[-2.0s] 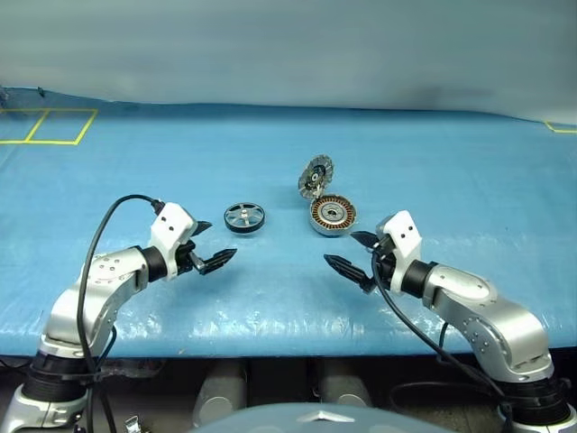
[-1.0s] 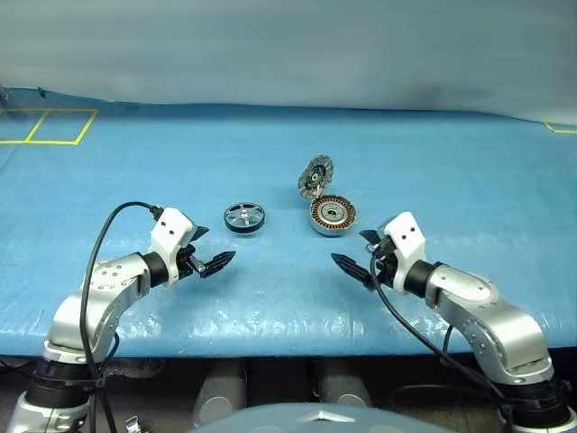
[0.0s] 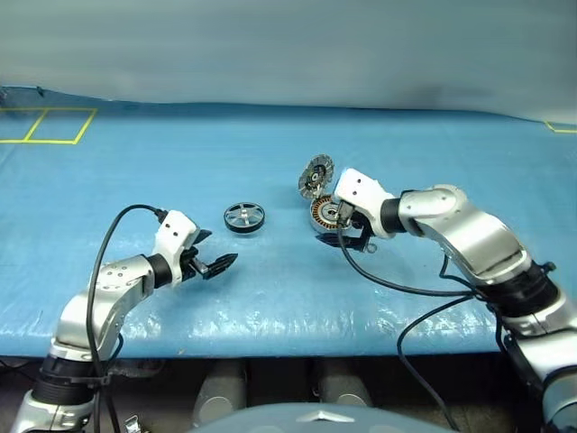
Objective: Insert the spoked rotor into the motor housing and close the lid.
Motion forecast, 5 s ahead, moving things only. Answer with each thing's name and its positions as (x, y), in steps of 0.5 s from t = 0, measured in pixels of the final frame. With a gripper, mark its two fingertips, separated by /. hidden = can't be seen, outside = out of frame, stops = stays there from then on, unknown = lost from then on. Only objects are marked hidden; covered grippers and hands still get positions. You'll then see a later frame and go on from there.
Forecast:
motor housing with copper coils: (333, 216) (331, 216) (327, 217) (312, 222) (298, 237) (292, 239) (285, 244) (291, 244) stops
round metal housing lid: (316, 176) (315, 176) (313, 177) (304, 182) (295, 197) (291, 200) (275, 198) (284, 199) stops
left gripper: (213, 232)/(239, 253) (212, 239)/(237, 262) (219, 240)/(244, 267) (229, 248)/(250, 281) stops
right gripper: (332, 202)/(316, 237) (334, 209)/(323, 239) (326, 221)/(317, 240) (308, 228)/(300, 241) (292, 242)/(284, 255) (286, 245)/(277, 257) (275, 232)/(259, 268) (303, 222)/(283, 259) (380, 235)/(346, 244) (376, 241)/(352, 244) (366, 242)/(356, 242)

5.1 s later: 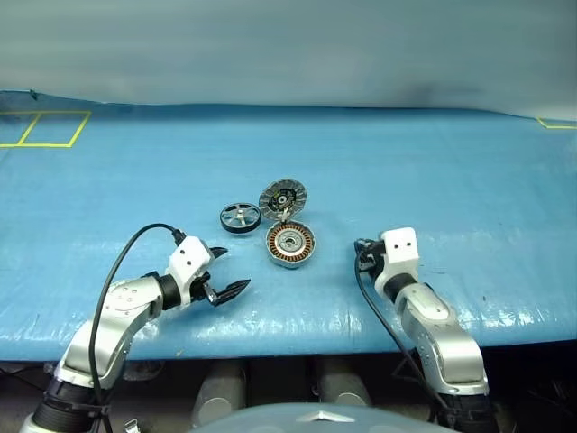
small metal washer: (365, 244) (307, 223) (289, 228) (289, 233) (289, 239) stops
right gripper: (364, 242)/(357, 242) (311, 216)/(305, 221) (293, 223)/(288, 227) (292, 229)/(287, 233) (291, 235)/(287, 239) (291, 237)/(287, 240) (293, 236)/(286, 242) (301, 232)/(281, 242) (295, 231)/(291, 234) (291, 237)/(288, 241) (290, 237)/(287, 240)

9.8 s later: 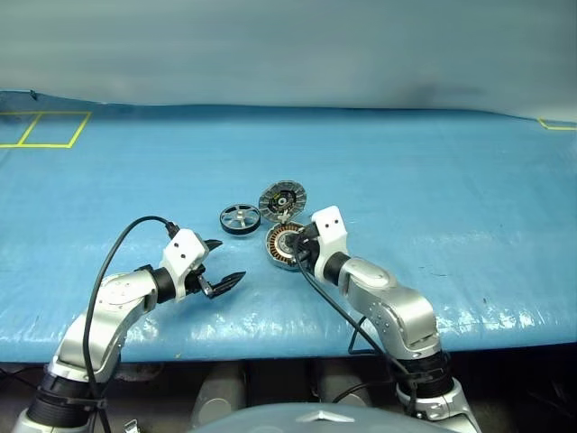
spoked rotor: (240, 219) (240, 219) (240, 219) (240, 219) (240, 219) (240, 218) (241, 217) (242, 216) (242, 216) (242, 216) (229, 212)
left gripper: (223, 242)/(246, 272) (223, 245)/(245, 275) (225, 236)/(248, 268) (218, 197)/(232, 231) (224, 189)/(226, 223) (225, 191)/(220, 223) (230, 190)/(223, 219) (233, 194)/(229, 214) (237, 201)/(233, 218) (241, 211)/(238, 222) (230, 206)/(227, 217)
right gripper: (289, 236)/(286, 240) (288, 236)/(284, 239) (289, 240)/(287, 243) (289, 239)/(287, 243) (288, 240)/(285, 243) (290, 245)/(288, 248) (293, 249)/(291, 252) stops

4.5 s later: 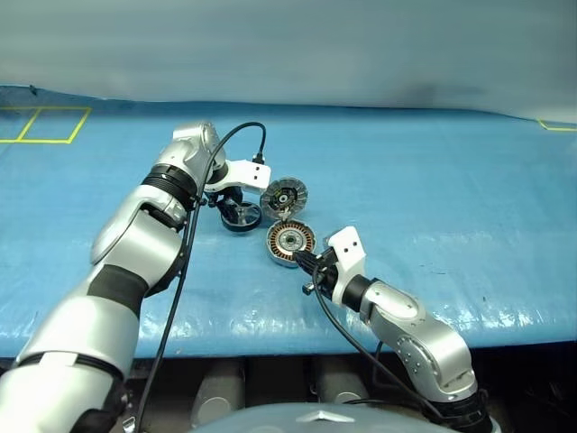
spoked rotor: (242, 216) (229, 212) (217, 208) (204, 208) (241, 218) (278, 229) (283, 230) (286, 233) stops
left gripper: (241, 211)/(238, 222) (230, 206)/(227, 217) (220, 201)/(216, 213) (208, 200)/(203, 212) (242, 212)/(238, 223) (277, 224)/(273, 235) (283, 227)/(279, 236) (287, 231)/(283, 240) stops
right gripper: (295, 252)/(293, 254) (295, 250)/(293, 253) (295, 248)/(293, 251) (297, 247)/(295, 250) (306, 251)/(304, 254) (316, 254)/(314, 258) (322, 254)/(319, 257) (323, 259)/(320, 262) stops

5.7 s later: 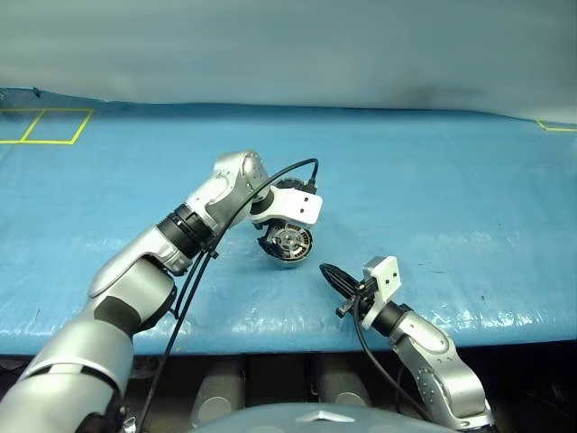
round metal housing lid: (288, 198) (288, 198) (290, 198) (290, 198) (288, 198) (289, 201) (291, 206) (292, 212) (292, 226) (291, 240) (291, 240)
left gripper: (290, 226)/(280, 257) (271, 235)/(267, 253) (246, 244)/(247, 248) (230, 218)/(231, 222) (242, 185)/(243, 189) (259, 177)/(259, 181) (278, 189)/(278, 192) (297, 200)/(296, 204) (300, 220)/(299, 224) (294, 241)/(292, 245) (293, 244)/(291, 247)
right gripper: (322, 263)/(319, 266) (320, 245)/(317, 248) (311, 226)/(308, 229) (289, 228)/(287, 230) (292, 242)/(290, 245) (303, 260)/(300, 263) (307, 263)/(304, 267) (310, 267)/(308, 270) (309, 270)/(306, 272) (309, 262)/(306, 264) (316, 250)/(313, 253)

